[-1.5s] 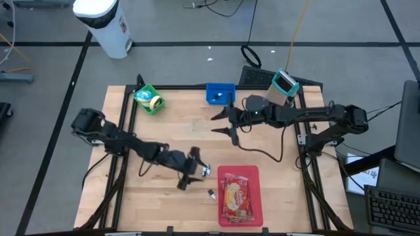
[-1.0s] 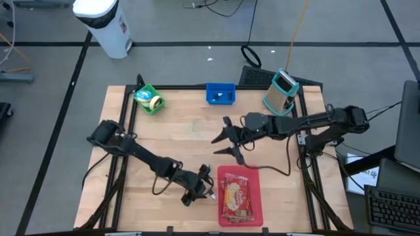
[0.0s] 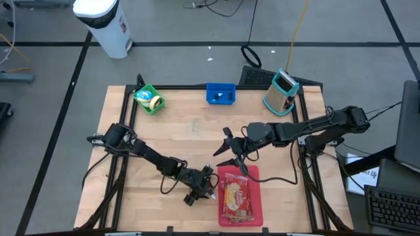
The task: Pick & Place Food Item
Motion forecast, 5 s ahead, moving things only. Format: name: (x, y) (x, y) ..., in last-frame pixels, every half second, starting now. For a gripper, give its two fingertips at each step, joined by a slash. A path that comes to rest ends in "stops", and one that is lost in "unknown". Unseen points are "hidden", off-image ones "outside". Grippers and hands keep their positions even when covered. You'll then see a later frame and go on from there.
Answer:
small black bottle with white cap: (212, 194) (211, 185) (211, 176) (210, 166) (210, 154) (210, 145) (212, 142) (213, 142) (212, 142) (211, 142) (211, 125)
robot's left gripper: (213, 189)/(208, 198) (213, 192)/(211, 195) (211, 176)/(210, 180) (202, 153)/(201, 157) (207, 144)/(207, 147) (208, 141)/(208, 144) (211, 140)/(211, 143) (210, 139)/(210, 143) (210, 140)/(210, 143) (207, 134)/(209, 143) (201, 133)/(202, 146)
robot's right gripper: (216, 165)/(213, 156) (218, 165)/(215, 157) (219, 165)/(216, 156) (219, 156)/(218, 148) (219, 144)/(220, 138) (215, 144)/(216, 136) (212, 145)/(212, 137) (206, 145)/(206, 139) (206, 144)/(206, 141) (207, 144)/(207, 141) (207, 127)/(207, 125)

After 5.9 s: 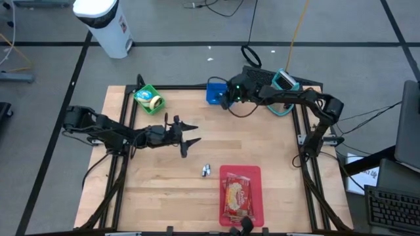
small black bottle with white cap: (204, 172) (204, 172) (204, 172) (204, 172) (204, 172) (204, 172) (204, 172) (204, 171) (203, 166) (204, 157) (206, 147)
robot's left gripper: (198, 128)/(201, 138) (198, 128)/(201, 138) (199, 130)/(201, 141) (200, 154)/(199, 165) (204, 166)/(206, 177) (198, 161)/(203, 171) (199, 161)/(201, 172) (199, 163)/(200, 169) (197, 157)/(197, 160) (201, 139)/(201, 141) (208, 136)/(208, 138)
robot's right gripper: (223, 93)/(225, 92) (220, 93)/(223, 91) (215, 95)/(220, 91) (211, 115)/(212, 108) (212, 137)/(212, 129) (213, 143)/(212, 135) (216, 145)/(216, 138) (217, 149)/(216, 142) (218, 149)/(218, 142) (218, 140)/(220, 133) (214, 142)/(216, 134)

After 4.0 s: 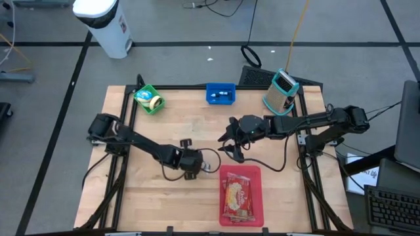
small black bottle with white cap: (203, 166) (204, 157) (206, 147) (207, 138) (208, 140) (209, 140) (209, 139) (209, 139) hidden hidden hidden
robot's left gripper: (197, 157)/(197, 160) (201, 139)/(201, 141) (208, 136)/(208, 138) (210, 135)/(210, 137) (211, 138)/(211, 141) (211, 140)/(212, 143) (213, 143)/(215, 150) (201, 138)/(203, 149) (197, 133)/(199, 141) stops
robot's right gripper: (218, 149)/(218, 142) (218, 140)/(220, 133) (214, 142)/(216, 134) (205, 145)/(206, 135) (204, 144)/(205, 136) (204, 143)/(205, 139) (205, 143)/(205, 141) (206, 132)/(207, 130) (211, 98)/(212, 96) (223, 89)/(225, 88) (222, 91)/(224, 90)

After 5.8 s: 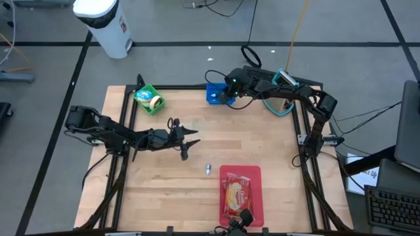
small labelled bottle with white cap: (208, 169) (208, 169) (208, 169) (208, 169) (208, 169) hidden (211, 159) (211, 160) (213, 149) (216, 131) (218, 127)
robot's left gripper: (198, 132)/(200, 140) (198, 132)/(200, 140) (198, 133)/(200, 141) (200, 142)/(200, 150) (207, 166)/(204, 174) (212, 162)/(207, 168) (208, 157)/(205, 164) (208, 155)/(206, 163) (212, 152)/(211, 155) (217, 127)/(217, 129) (217, 124)/(217, 126)
robot's right gripper: (222, 90)/(224, 88) (221, 89)/(224, 88) (221, 90)/(224, 87) (215, 104)/(218, 98) (228, 142)/(228, 133) (240, 159)/(238, 151) (241, 162)/(239, 153) (241, 162)/(239, 153) (238, 150)/(239, 141) (239, 128)/(242, 122) (224, 132)/(226, 123)

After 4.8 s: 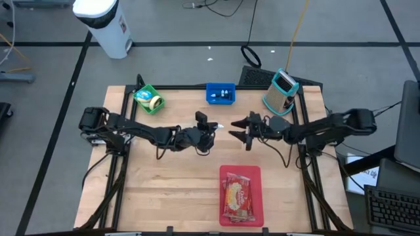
small labelled bottle with white cap: (218, 127) (218, 127) (218, 128) (219, 129) (219, 129) hidden hidden hidden (221, 94) stops
robot's left gripper: (217, 124)/(217, 126) (217, 124)/(217, 126) (217, 125)/(217, 128) (218, 128)/(218, 131) (218, 134)/(219, 144) (205, 134)/(202, 147) (186, 120)/(186, 132) (186, 122)/(186, 133) (185, 120)/(185, 132) (169, 118)/(169, 130) (167, 123)/(169, 135)
robot's right gripper: (229, 131)/(230, 124) (216, 133)/(217, 123) (215, 132)/(216, 126) (216, 133)/(216, 131) (216, 134)/(216, 132) (215, 107)/(216, 105) (222, 92)/(224, 91) (221, 94)/(224, 92) (224, 97)/(226, 95) (254, 108)/(257, 104) (267, 118)/(268, 114)

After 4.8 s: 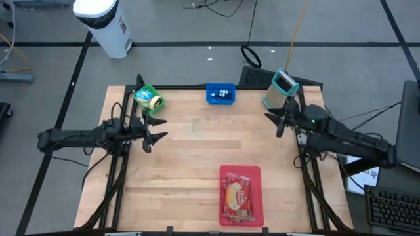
robot's right gripper: (265, 113)/(267, 109) (263, 122)/(264, 118) (262, 127)/(263, 122) stops

